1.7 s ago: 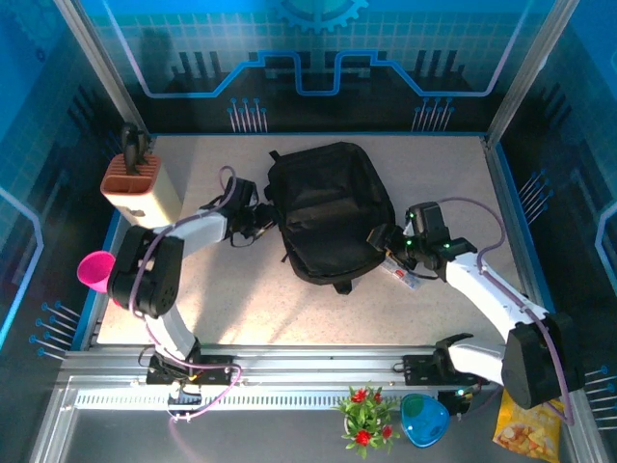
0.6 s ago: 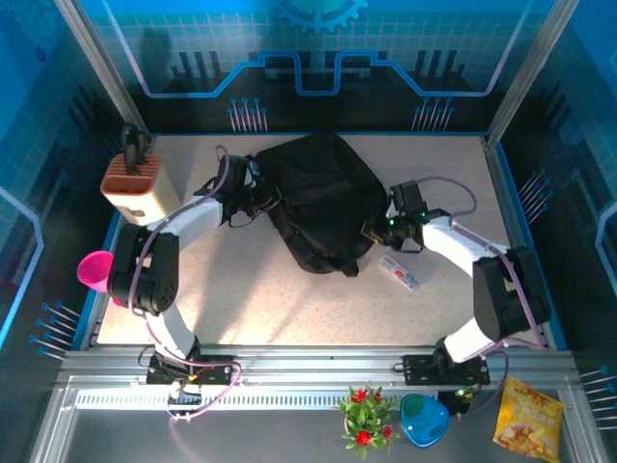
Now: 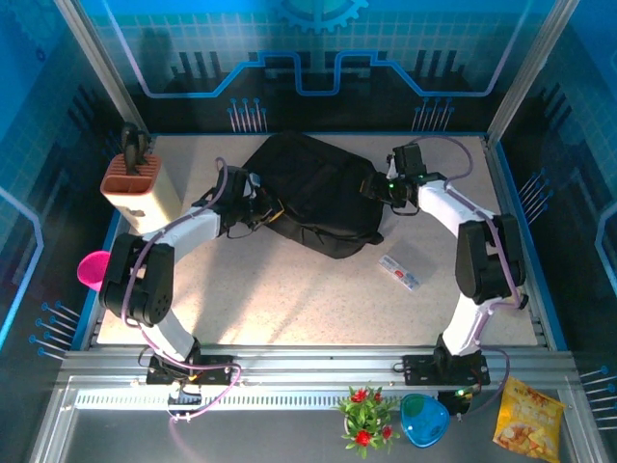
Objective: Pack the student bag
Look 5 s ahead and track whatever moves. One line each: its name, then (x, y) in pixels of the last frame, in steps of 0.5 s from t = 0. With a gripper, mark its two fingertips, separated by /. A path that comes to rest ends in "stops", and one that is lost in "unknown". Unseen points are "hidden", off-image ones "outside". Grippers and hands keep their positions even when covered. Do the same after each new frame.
black backpack: (313, 195) (313, 195) (313, 195) (313, 195) (313, 195) (315, 194) (314, 191) (303, 192) (292, 193) stops
left gripper: (283, 212)/(281, 207) (283, 211)/(281, 207) (283, 211)/(281, 207) (283, 210)/(281, 206) (282, 211)/(279, 207) (282, 211)/(280, 207) (283, 214)/(283, 207) (273, 231)/(280, 214) (271, 244)/(281, 221) (277, 245)/(281, 230) (283, 244)/(281, 240)
right gripper: (361, 193)/(362, 188) (341, 218)/(341, 212) (321, 244)/(320, 236) (312, 251)/(311, 244) (329, 254)/(328, 247) (361, 254)/(360, 248) (359, 241)/(359, 235) (324, 238)/(322, 231) (295, 239)/(292, 232) (291, 250)/(288, 241) (308, 263)/(303, 248)

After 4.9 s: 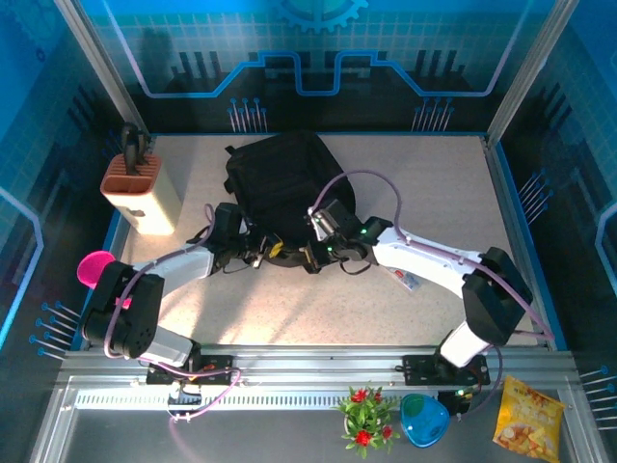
black backpack: (291, 197) (295, 194) (308, 191) (324, 189) (323, 190) (323, 191) (323, 193) (321, 197) (318, 204) (313, 216) (312, 219)
left gripper: (282, 245)/(281, 241) (285, 237)/(283, 233) (279, 223)/(276, 219) (261, 220)/(266, 209) (257, 237)/(271, 220) (269, 236)/(276, 225) (281, 236)/(281, 230) (285, 243)/(282, 240) (284, 257)/(282, 253) (281, 245)/(278, 239) (313, 212)/(311, 204)
right gripper: (305, 264)/(300, 250) (331, 256)/(327, 238) (331, 251)/(329, 235) (305, 249)/(302, 240) (307, 247)/(304, 238) (326, 247)/(325, 238) (346, 247)/(346, 238) (356, 243)/(357, 235) (360, 237)/(360, 230) (354, 226)/(355, 215) (351, 213)/(352, 204)

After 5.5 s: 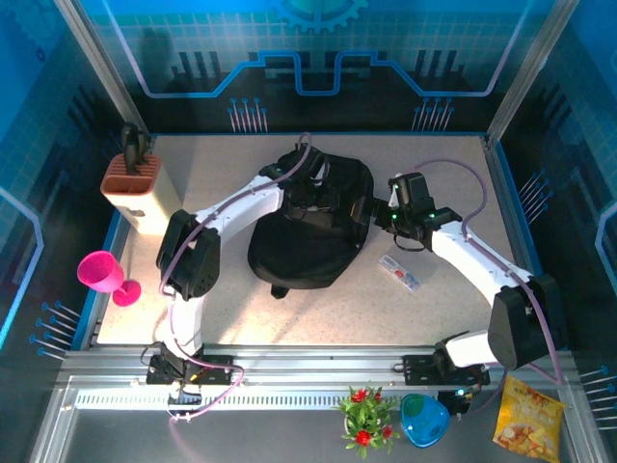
black backpack: (312, 219) (312, 219) (312, 219) (310, 219) (307, 220) (303, 221) (297, 222) (292, 224) stops
left gripper: (337, 208)/(336, 200) (335, 210)/(334, 204) (335, 207)/(334, 203) (313, 209)/(311, 204) (291, 211)/(289, 206) (271, 214)/(269, 209) (256, 220)/(253, 214) (243, 224)/(240, 218) (245, 223)/(242, 215) stops
right gripper: (351, 218)/(353, 209) (350, 223)/(352, 215) (350, 230)/(352, 222) (349, 234)/(350, 226) (348, 238)/(349, 230) (347, 236)/(348, 228) (346, 227)/(347, 218) (347, 223)/(352, 215) (358, 244)/(380, 242) (368, 264)/(408, 268) (371, 281)/(420, 286)

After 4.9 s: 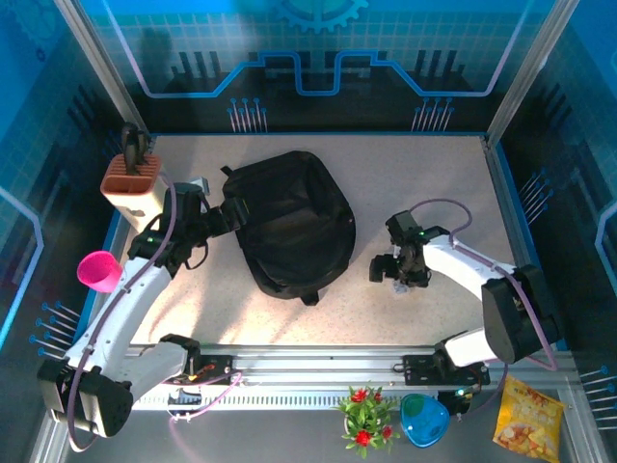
small clear stationery case with red label: (397, 273) (396, 273) (393, 270) (371, 244) (324, 229) (307, 227) (296, 210) (291, 199) (303, 202) (315, 205) (332, 213)
left gripper: (249, 220)/(246, 212) (248, 220)/(245, 212) (250, 220)/(247, 212) (263, 225)/(268, 213) (287, 231)/(306, 214) (299, 230)/(306, 218) (290, 210)/(291, 200) (280, 198)/(279, 188) (271, 207)/(279, 192) (261, 215)/(278, 196) (276, 220)/(288, 204)
right gripper: (370, 280)/(421, 286) (376, 287)/(415, 288) (381, 285)/(404, 286) (360, 263)/(369, 258) (317, 252)/(324, 244) (301, 250)/(307, 241) (300, 231)/(300, 222) (303, 218)/(298, 209) (313, 220)/(309, 211) (323, 222)/(319, 213) (337, 227)/(335, 218)

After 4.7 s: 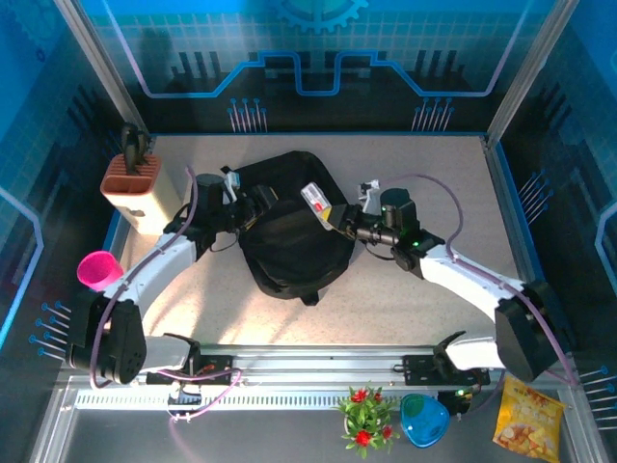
small clear stationery case with red label: (319, 206) (339, 216) (359, 226) (347, 216) (307, 209) (316, 225) (323, 231) (318, 227) (314, 224) (310, 223) (307, 223)
left gripper: (258, 218)/(278, 198) (284, 220)/(294, 206) (310, 223)/(309, 215) (304, 231)/(313, 223) (275, 219)/(283, 210) (273, 224)/(281, 215) (296, 228)/(304, 219) (295, 231)/(302, 220) (294, 233)/(300, 222) (290, 235)/(297, 223) (287, 233)/(294, 222)
right gripper: (327, 223)/(323, 213) (342, 229)/(341, 220) (357, 234)/(360, 228) (346, 225)/(349, 218) (308, 217)/(309, 209) (309, 228)/(313, 222) (316, 235)/(320, 230) (314, 230)/(318, 225) (309, 227)/(314, 221) stops

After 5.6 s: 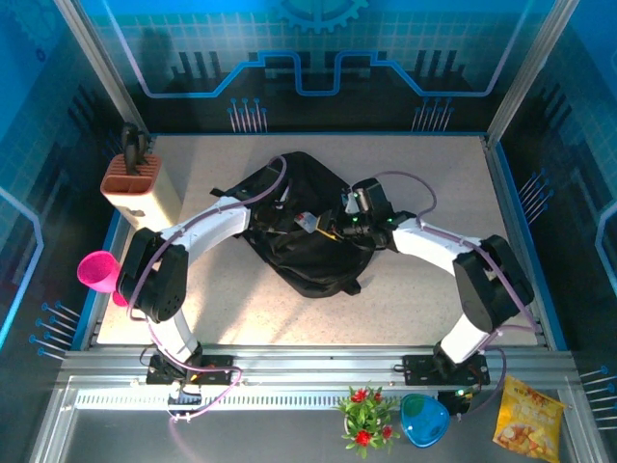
left gripper: (286, 233)/(293, 222) (283, 234)/(291, 223) (263, 229)/(271, 220) (245, 233)/(257, 224) (227, 238)/(244, 228) (220, 240)/(238, 230) (220, 240)/(239, 229) (222, 238)/(241, 225) (236, 236)/(251, 223) (267, 236)/(272, 229) (272, 232)/(270, 229)
right gripper: (316, 229)/(319, 221) (302, 221)/(306, 213) (307, 219)/(308, 210) (287, 230)/(287, 221) (268, 241)/(265, 232) (263, 246)/(258, 238) (265, 243)/(261, 237) (271, 237)/(267, 231) (277, 233)/(272, 226) (281, 231)/(276, 225) (288, 233)/(283, 227)

